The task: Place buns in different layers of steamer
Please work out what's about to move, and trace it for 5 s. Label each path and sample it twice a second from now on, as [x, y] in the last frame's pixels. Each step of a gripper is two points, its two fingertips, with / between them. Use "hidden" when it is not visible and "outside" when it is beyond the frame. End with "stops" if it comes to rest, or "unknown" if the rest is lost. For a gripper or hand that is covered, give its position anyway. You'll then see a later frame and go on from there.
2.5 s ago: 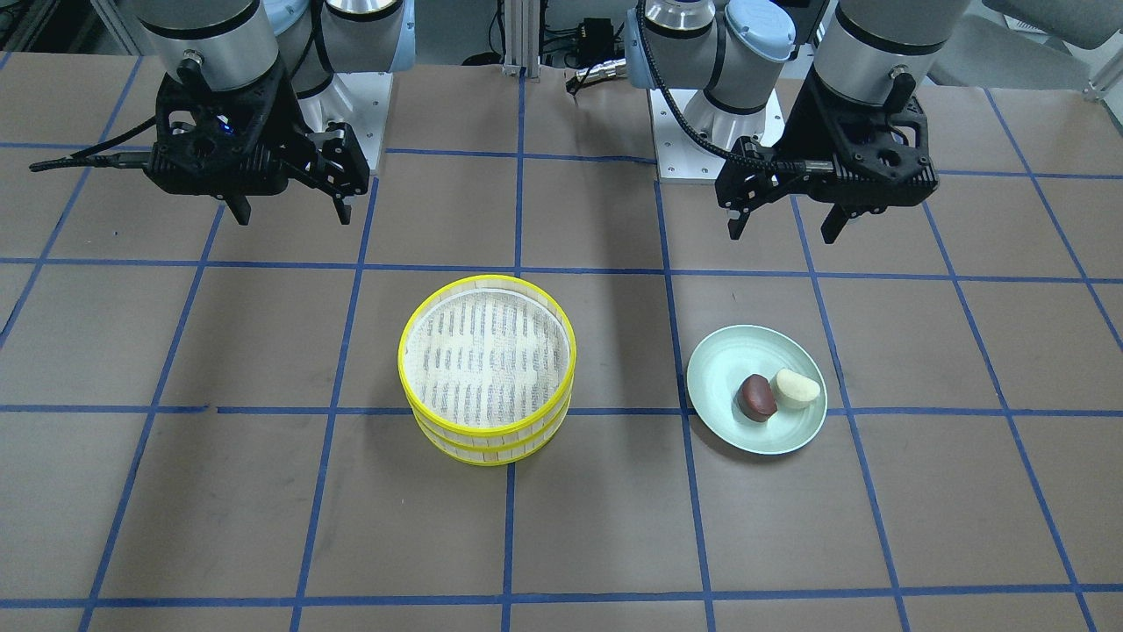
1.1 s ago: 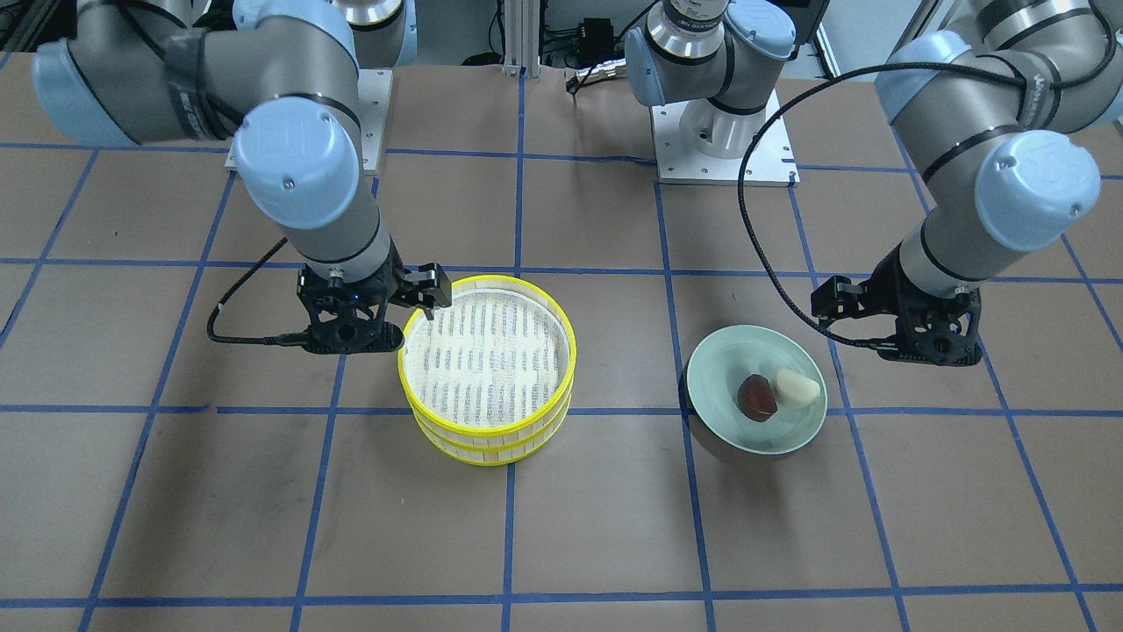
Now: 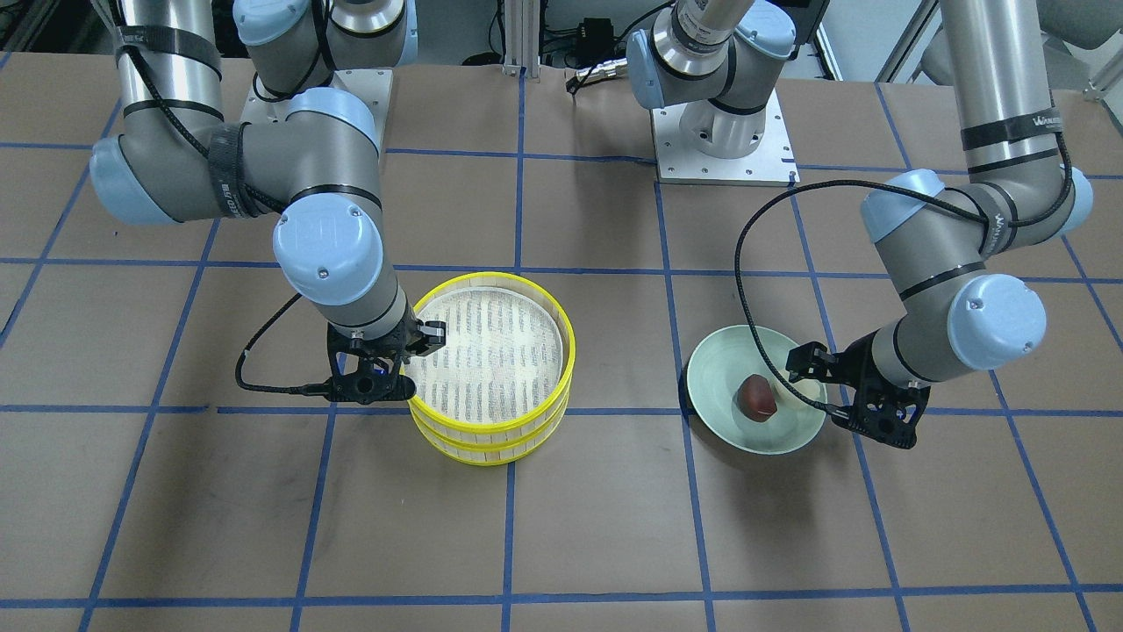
yellow-rimmed steamer layer: [490, 358] [450, 355] [410, 353] [355, 349] [283, 346] [225, 342] [225, 342] [226, 342] [234, 342] [257, 341] [350, 341]
white bun: hidden hidden hidden hidden hidden [774, 378] [653, 367] [574, 372] [525, 383] [530, 403] hidden
robot's left gripper: [851, 398]/[792, 377] [832, 387]/[779, 366] [812, 382]/[782, 370] [794, 381]/[790, 380] [813, 380]/[809, 379] [788, 361]/[784, 360] [644, 341]/[640, 340] [546, 352]/[542, 353] [523, 350]/[501, 352] [562, 353]/[496, 352] [710, 392]/[639, 382]
robot's right gripper: [408, 355]/[399, 356] [401, 355]/[395, 355] [363, 335]/[357, 335] [236, 337]/[229, 336] [140, 333]/[133, 333] [136, 331]/[129, 331] [137, 332]/[130, 332] [138, 333]/[131, 333] [139, 333]/[132, 333] [163, 334]/[156, 334] [268, 334]/[261, 335]

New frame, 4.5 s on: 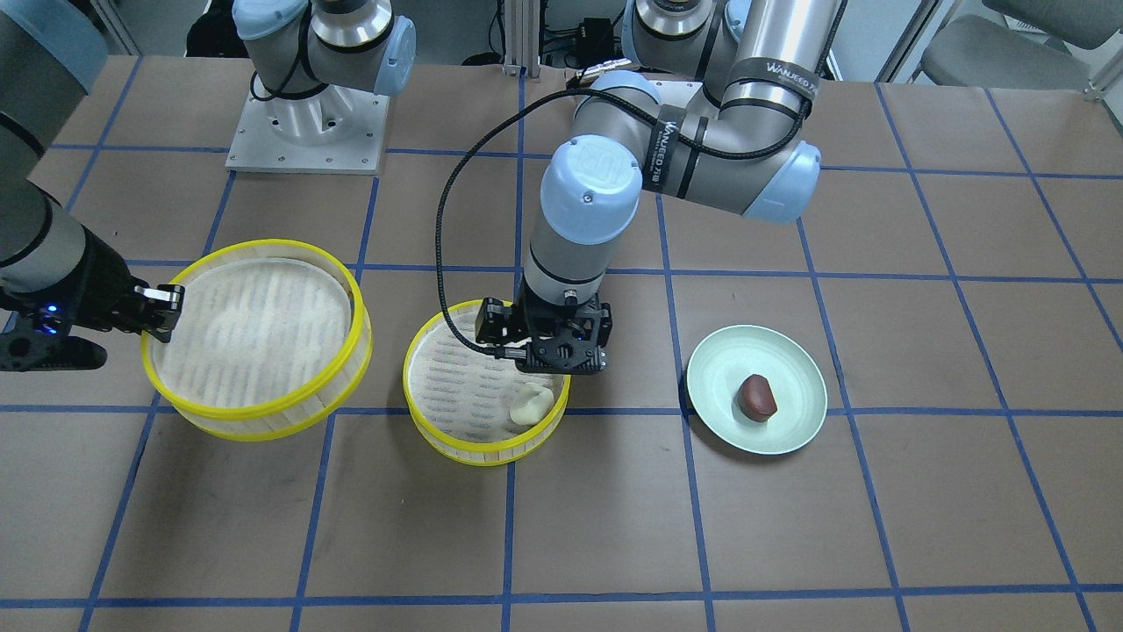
yellow-rimmed steamer layer: [258, 341] [356, 341] [455, 341] [484, 345] [489, 351] stops
dark brown bun: [756, 399] [756, 399] [756, 399] [757, 399] [758, 399] [763, 404] [755, 405] [708, 383] [661, 361] [602, 346] [545, 334]
robot's left gripper: [569, 355]/[502, 354] [719, 394]/[648, 383] [796, 396]/[732, 379] [798, 391]/[739, 383] [787, 383]/[731, 382] [782, 388]/[744, 387] [769, 404]/[760, 404] [763, 401]/[757, 401] [672, 353]/[665, 353] [580, 323]/[574, 324] [539, 320]/[532, 321]
robot's right gripper: [168, 334]/[161, 334] [276, 334]/[269, 335] [380, 336]/[374, 337] [399, 341]/[394, 341] [402, 350]/[396, 350] [407, 351]/[401, 352] [406, 352]/[400, 352] [418, 350]/[384, 351] [425, 315]/[349, 317] [408, 245]/[321, 247] [390, 236]/[299, 237]

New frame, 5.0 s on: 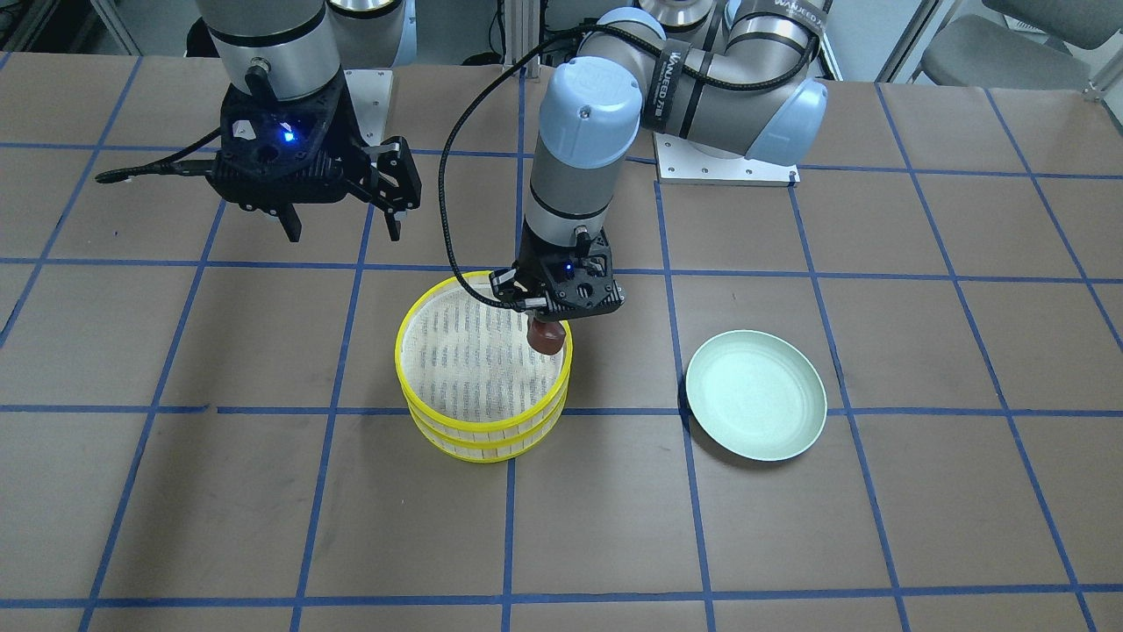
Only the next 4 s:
robot's left gripper: [541, 319]/[534, 320] [532, 317]/[501, 322] [550, 308]/[483, 315] [636, 320]/[564, 320] [768, 304]/[688, 304] [834, 258]/[747, 260] [828, 257]/[741, 258] [825, 253]/[739, 252] [823, 253]/[736, 250]
robot's right gripper: [392, 236]/[302, 237] [362, 231]/[268, 230] [358, 223]/[266, 224] [360, 217]/[270, 218] stops

